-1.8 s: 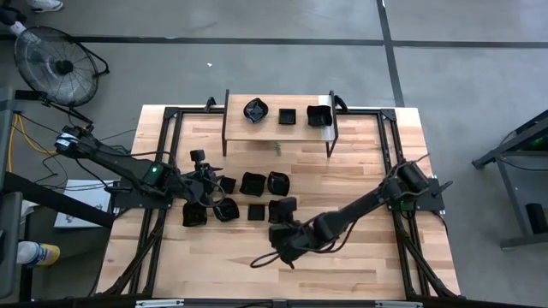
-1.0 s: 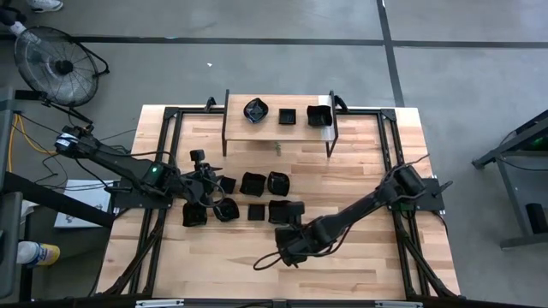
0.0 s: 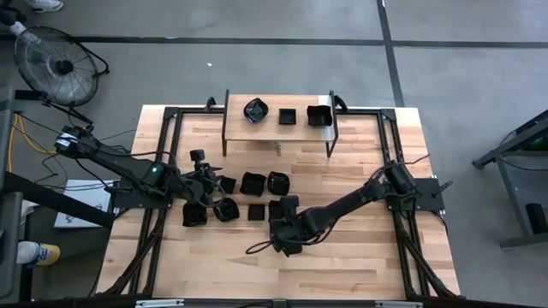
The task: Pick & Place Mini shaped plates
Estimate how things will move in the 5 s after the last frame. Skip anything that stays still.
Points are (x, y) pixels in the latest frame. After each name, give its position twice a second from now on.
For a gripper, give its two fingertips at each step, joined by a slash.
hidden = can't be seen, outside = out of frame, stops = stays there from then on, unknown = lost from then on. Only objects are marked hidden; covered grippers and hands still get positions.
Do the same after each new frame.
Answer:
black square bowl: (280, 211) (280, 211) (280, 211) (280, 211) (287, 196) (292, 180) (299, 162) (307, 144) (316, 122) (321, 110) (320, 113)
robot's left gripper: (222, 168)/(223, 174) (222, 172)/(223, 177) (224, 172)/(225, 177) (224, 170)/(225, 176) (225, 180)/(225, 186) (217, 185)/(216, 192) (216, 195)/(215, 201) stops
robot's right gripper: (281, 227)/(281, 216) (281, 228)/(280, 219) (281, 225)/(280, 221) (281, 222)/(281, 222) (289, 205)/(289, 205) (294, 190)/(294, 190) (296, 174)/(296, 174) (309, 156)/(309, 156) (322, 129)/(322, 129) (326, 119)/(326, 119) (322, 121)/(322, 121)

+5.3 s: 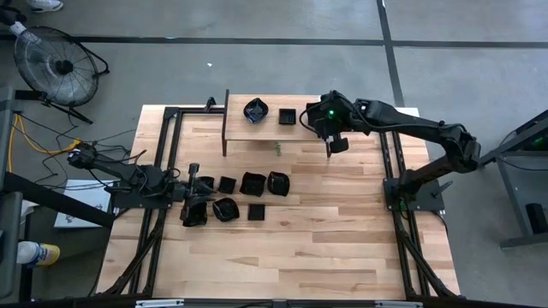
robot's right gripper: (321, 123)/(321, 123) (320, 121)/(320, 121) (319, 124)/(319, 124) (320, 124)/(320, 123) (323, 121)/(323, 118) (319, 124)/(318, 121) (308, 156)/(306, 149) (294, 187)/(292, 179) (279, 198)/(278, 190) (277, 199)/(277, 192) (292, 200)/(289, 193)

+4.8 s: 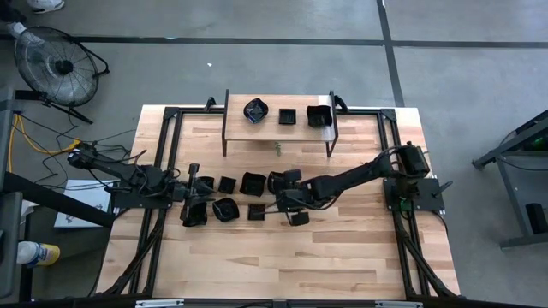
black rounded glossy bowl: (278, 183) (278, 183) (278, 183) (278, 183) (278, 183) (277, 181) (280, 182) (275, 173) (266, 152) (258, 124) (248, 104)
robot's right gripper: (286, 201)/(285, 194) (292, 201)/(287, 196) (289, 198)/(284, 194) (290, 194)/(285, 190) (286, 190)/(282, 186) (285, 189)/(284, 188) (286, 189)/(286, 189) (282, 184)/(282, 184) (272, 163)/(272, 163) (265, 136)/(265, 136) (254, 115)/(254, 115)

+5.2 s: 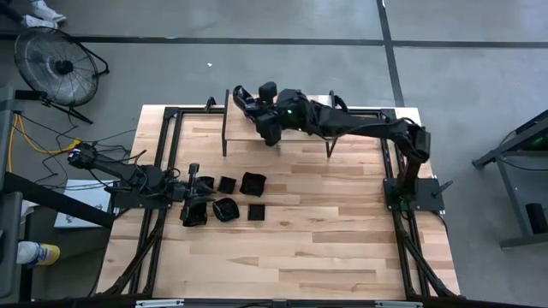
black rounded glossy bowl: (243, 98) (252, 100) (255, 105) stops
robot's right gripper: (249, 110)/(249, 110) (257, 107)/(257, 106) (260, 112)/(260, 112) (264, 115)/(263, 114) (265, 116)/(263, 112) (264, 118)/(262, 112) (264, 116)/(262, 111) (264, 112)/(261, 107) (266, 122)/(264, 116) (264, 174)/(261, 168) (251, 193)/(249, 186)

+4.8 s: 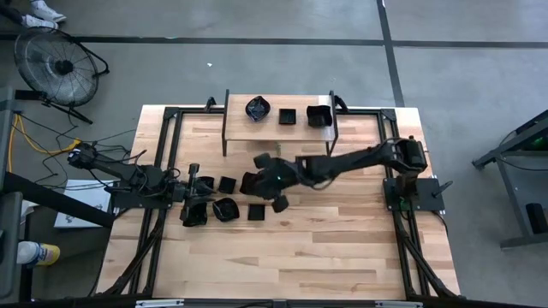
black square bowl: (253, 184) (253, 184) (253, 184) (253, 184) (253, 184) (253, 184) (253, 184) (252, 183) (252, 180) (251, 170) (260, 143)
robot's right gripper: (254, 189)/(251, 183) (254, 192)/(253, 186) (253, 186)/(252, 180) (272, 193)/(269, 188) (266, 192)/(262, 189) (263, 192)/(259, 190) (262, 192)/(258, 190) (262, 190)/(260, 189) (260, 188)/(260, 188) (260, 182)/(260, 182) (265, 157)/(265, 157)

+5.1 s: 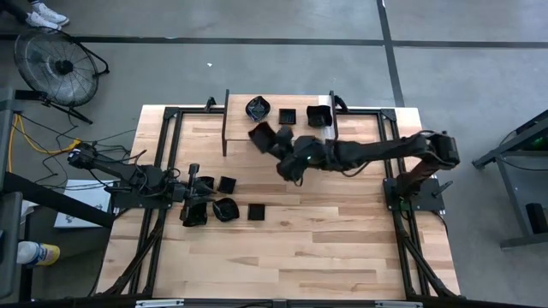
black square bowl: (263, 137) (287, 110) (305, 106) (315, 109) (318, 114) stops
robot's right gripper: (268, 150)/(268, 150) (287, 124)/(287, 124) (305, 118)/(305, 118) (314, 121)/(314, 121) (317, 124)/(317, 124) (317, 126)/(317, 126) (317, 126)/(317, 126) (318, 126)/(318, 120) (321, 152)/(321, 152) (327, 166)/(327, 166) (337, 178)/(337, 178)

